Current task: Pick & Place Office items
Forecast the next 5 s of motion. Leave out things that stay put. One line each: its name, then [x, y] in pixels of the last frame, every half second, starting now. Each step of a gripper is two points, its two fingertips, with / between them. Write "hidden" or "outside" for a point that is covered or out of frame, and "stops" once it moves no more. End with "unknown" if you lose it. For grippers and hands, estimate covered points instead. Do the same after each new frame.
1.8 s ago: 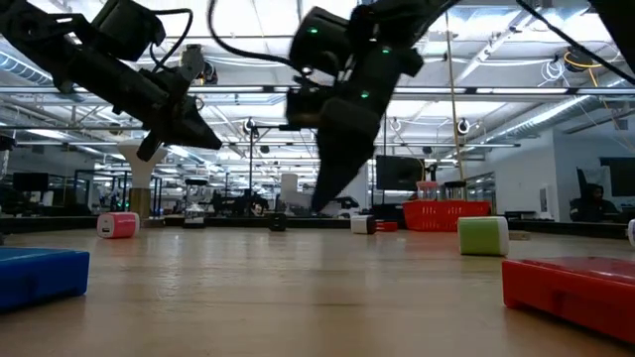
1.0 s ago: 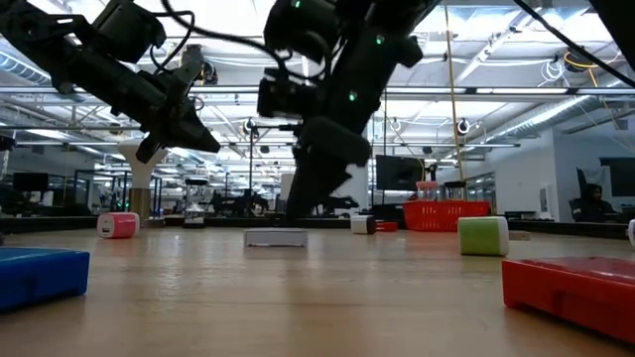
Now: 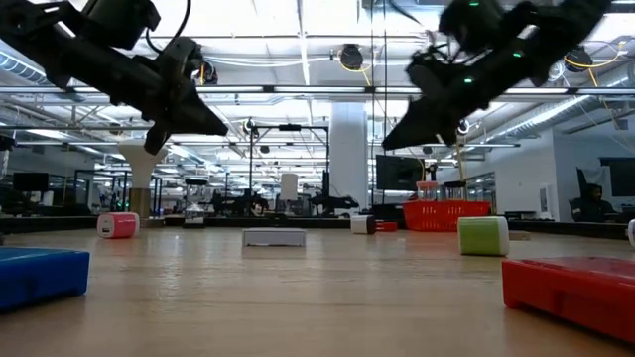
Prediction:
flat white box: [274, 237] [274, 237] [274, 237] [274, 237] [274, 237] [231, 161] [198, 104] hidden hidden hidden hidden
robot's left gripper: [228, 130]/[228, 129] [221, 152]/[221, 150] [277, 184]/[285, 179] [289, 216]/[293, 218] [281, 236]/[287, 240] [254, 199]/[260, 195] [108, 86]/[112, 64] outside outside outside outside
robot's right gripper: [383, 147]/[383, 147] [427, 142]/[427, 142] [432, 145]/[432, 145] stops

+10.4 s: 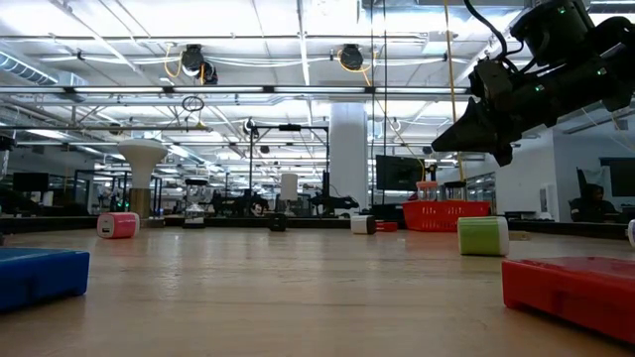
pink USB charger: [118, 225] [118, 225] [118, 225] [118, 225] [118, 225] [170, 200] [287, 159] [374, 135] [390, 119] [392, 116] [435, 155]
robot's left gripper: outside outside [156, 86]/[157, 86] [117, 175]/[142, 172] [97, 231]/[133, 227] [169, 206]/[182, 202] [287, 166]/[296, 161] [370, 141]/[379, 137] [385, 125]/[395, 121] [385, 122]/[396, 117] [319, 129]/[333, 120]
robot's right gripper: [433, 146]/[433, 146] [433, 146]/[433, 146] [433, 146]/[433, 146] [434, 143]/[434, 143] [434, 143]/[434, 143] [436, 144]/[436, 144] [442, 140]/[444, 144] [399, 120]/[417, 144] [381, 104]/[401, 138] [369, 117]/[380, 136] [411, 162]/[423, 175]

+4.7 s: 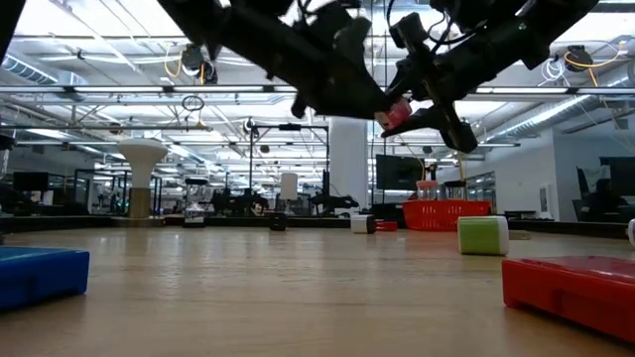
pink USB charger: [393, 115] [435, 155] hidden hidden hidden hidden [633, 100] hidden hidden hidden hidden
robot's left gripper: [375, 114]/[388, 106] [303, 140]/[314, 129] [288, 148]/[293, 143] [292, 138]/[292, 138] [289, 132]/[289, 131] [278, 145]/[278, 145] stops
robot's right gripper: [371, 117]/[381, 134] [453, 213]/[465, 218] [471, 238]/[487, 240] [491, 220]/[509, 224] [485, 221]/[489, 222] [493, 224]/[496, 225] [593, 113]/[597, 127] outside outside outside outside

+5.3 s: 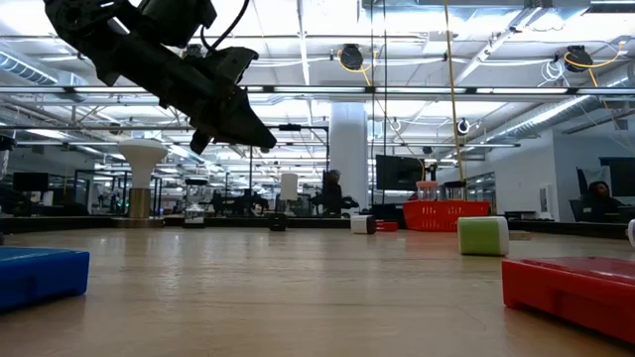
purple USB charger: [633, 234] [633, 234] [633, 234] [633, 234] [632, 234] [625, 235] [620, 235] [620, 235] [597, 229] [484, 199] [370, 169]
robot's left gripper: [276, 143]/[277, 142] [276, 142]/[276, 142] [277, 141]/[277, 141] [277, 142]/[277, 141] [277, 141]/[277, 141] [281, 136]/[281, 135] [282, 135]/[282, 135] [281, 132]/[281, 131] [279, 135]/[279, 134] [277, 136]/[278, 135] [266, 114]/[267, 113]
robot's right gripper: outside outside outside [616, 235]/outside [632, 242]/outside [464, 179]/[467, 181] [425, 189]/[426, 190] [599, 194]/[576, 204] outside/[613, 243] [586, 219]/[569, 221] [358, 158]/[360, 165]

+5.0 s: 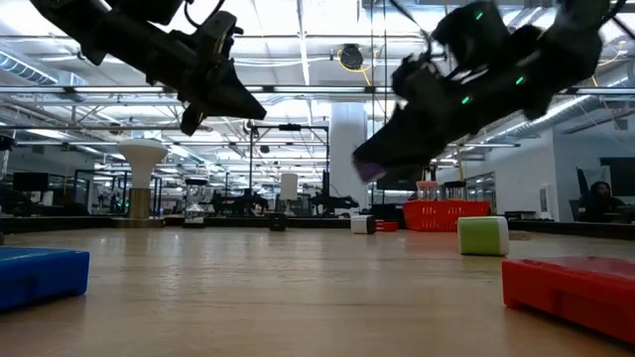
purple USB charger: [370, 169] [353, 188] [335, 208] [317, 227] stops
robot's left gripper: [266, 114]/[267, 113] [256, 127]/[256, 127] [241, 149]/[241, 148] [240, 148]/[240, 147] [242, 140]/[242, 140] [239, 120]/[239, 119] [230, 124]/[230, 123] [228, 129]/[228, 127] stops
robot's right gripper: [358, 158]/[360, 165] [300, 197]/[304, 201] [303, 213]/[307, 216] [305, 220]/[310, 222] [310, 189]/[318, 197] [355, 147]/[360, 152] [329, 162]/[348, 174] [313, 191]/[343, 203] [312, 209]/[337, 218] [318, 212]/[341, 219] [311, 208]/[339, 217]

